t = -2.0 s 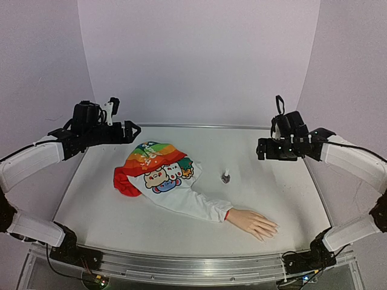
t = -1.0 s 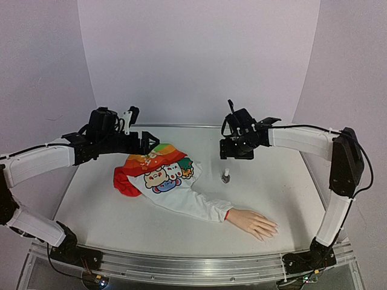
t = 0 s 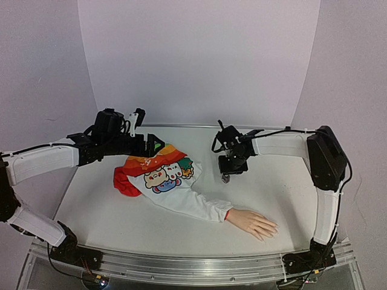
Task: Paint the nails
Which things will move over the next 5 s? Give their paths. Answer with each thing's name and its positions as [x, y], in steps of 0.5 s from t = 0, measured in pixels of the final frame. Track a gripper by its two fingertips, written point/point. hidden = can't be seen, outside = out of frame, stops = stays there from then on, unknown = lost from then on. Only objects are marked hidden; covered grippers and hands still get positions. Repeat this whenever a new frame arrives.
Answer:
nail polish bottle: [226, 178] [227, 176] [216, 164] [203, 169] [203, 168] [202, 167] [202, 165] [196, 151] [193, 149] [193, 150] [190, 150]
white nail polish brush cap: [227, 172] [229, 170] [220, 158] [207, 162] [207, 161] [207, 160] [206, 157] [199, 144] [196, 141] [196, 142] [193, 142]
left gripper: [165, 144]/[164, 146] [171, 144]/[169, 146] [186, 154]/[185, 158] [196, 160]/[196, 168] [201, 165]/[201, 172] [201, 164]/[201, 171] [201, 163]/[202, 169] [195, 150]/[199, 155] [192, 148]/[197, 152] [192, 149]/[197, 153] [189, 149]/[194, 153]
right gripper: [224, 173]/[228, 171] [226, 172]/[230, 169] [220, 159]/[218, 156] [207, 163]/[206, 160] [207, 162]/[205, 159] [206, 161]/[205, 158] [204, 159]/[203, 156] [199, 144]/[197, 141] [196, 143]/[193, 138] stops

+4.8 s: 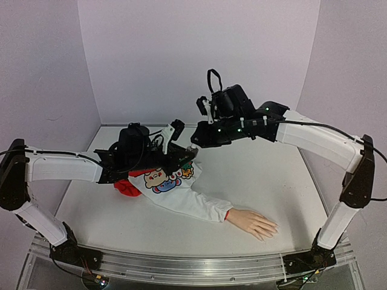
nail polish bottle: [192, 152] [188, 147] [184, 144] [184, 143] [183, 146] [181, 145] [180, 143] [181, 142] [184, 156] [185, 163] [182, 150]
white nail polish brush cap: [195, 144] [191, 139] [186, 135] [186, 135] [186, 138] [184, 137] [182, 135] [183, 134] [186, 147] [187, 153] [184, 141]
left gripper: [190, 151]/[195, 155] [187, 147]/[191, 151] [184, 143]/[188, 147] [183, 143]/[188, 147] [182, 145]/[187, 150] [181, 143]/[185, 148] [180, 142]/[184, 146] [180, 141]/[185, 145] [183, 153]/[186, 160] [184, 159]/[186, 168] [181, 148]/[185, 154]
right gripper: [195, 144]/[192, 140] [193, 137]/[191, 133] [189, 134]/[188, 130] [185, 137]/[183, 132] [185, 138]/[183, 134] [185, 139]/[184, 135] [184, 136]/[182, 132] [183, 135]/[180, 131] [185, 148]/[183, 144] [186, 154]/[184, 151] [183, 142]/[181, 138]

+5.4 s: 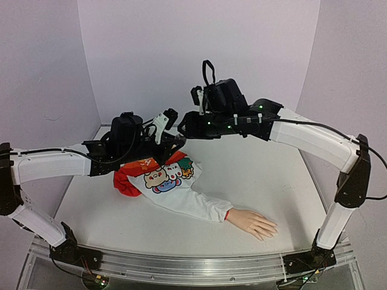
nail polish bottle: [180, 140] [182, 144] [185, 163] [181, 143] [180, 140] [182, 145] [183, 156] [177, 140] [178, 139] [179, 147] [177, 153]
white nail polish brush cap: [181, 131] [184, 136] [187, 151] [183, 134] [183, 131] [184, 136] [185, 146] [180, 131] [180, 130] [182, 138] [180, 144]
left gripper: [180, 139]/[184, 143] [181, 143]/[185, 148] [184, 159]/[186, 168] [180, 141]/[183, 147] [180, 139]/[185, 143] [181, 144]/[185, 149] [182, 153]/[184, 161] [176, 138]/[180, 145] [176, 137]/[181, 143] [178, 145]/[181, 152] [176, 150]/[179, 159]
right gripper: [180, 132]/[178, 127] [183, 138]/[182, 133] [184, 159]/[184, 155] [181, 143]/[180, 139] [182, 133]/[180, 130] [182, 142]/[181, 139] [182, 160]/[181, 157] [181, 136]/[180, 133] [180, 132]/[179, 128] [181, 143]/[180, 139] [181, 154]/[181, 151]

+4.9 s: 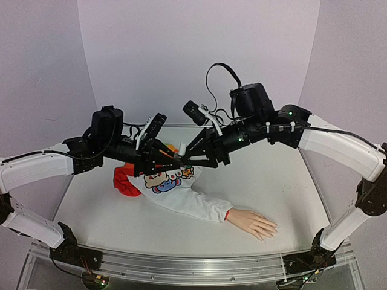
nail polish bottle: [180, 159] [172, 137] [174, 137] [178, 147] [179, 156] [176, 141] [175, 143] [175, 143] [176, 143] [181, 162] [182, 167]
white nail polish brush cap: [183, 150] [174, 127] [176, 128] [180, 137] [182, 146] [179, 131] [179, 134] [179, 134] [180, 134] [185, 153] [188, 155]
left gripper: [178, 156]/[181, 166] [171, 134]/[175, 141] [172, 135]/[176, 141] [176, 144]/[179, 152] [178, 153]/[180, 162] [174, 138]/[178, 145] [173, 141]/[178, 146] [174, 141]/[178, 146] [174, 141]/[179, 147] [179, 159]/[181, 168] [180, 164]/[182, 174]
right gripper: [183, 162]/[182, 158] [177, 133]/[177, 130] [175, 130]/[173, 126] [179, 141]/[177, 137] [182, 155]/[181, 152] [181, 136]/[181, 132] [177, 133]/[175, 129] [177, 138]/[175, 134] [177, 137]/[175, 132] [182, 157]/[181, 153] [185, 160]/[184, 157]

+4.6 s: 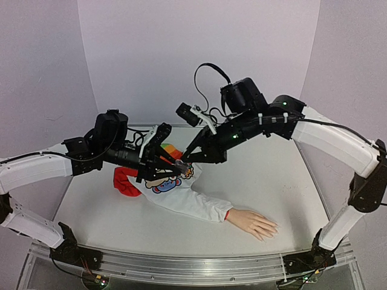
nail polish bottle: [181, 166] [182, 167] [183, 168] [183, 168] [181, 169] [181, 164] [181, 152] [182, 149] stops
white nail polish brush cap: [186, 156] [188, 155] [189, 153] [195, 152] [204, 150] [225, 164] [264, 204] [267, 221] [266, 227] [266, 230] [267, 231]
left gripper: [180, 163]/[181, 172] [180, 164]/[182, 174] [180, 165]/[182, 175] [179, 165]/[182, 175] [178, 165]/[182, 175] [178, 161]/[182, 170] [178, 150]/[183, 157] [180, 147]/[184, 154] stops
right gripper: [183, 161]/[182, 158] [186, 160]/[184, 156] [187, 159]/[186, 155] [194, 157]/[192, 153] [203, 154]/[201, 150] [224, 167]/[222, 164] [262, 205]/[261, 201] [266, 223]/[264, 220] [265, 229]/[262, 225] [266, 232]/[263, 229] [266, 234]/[264, 231]

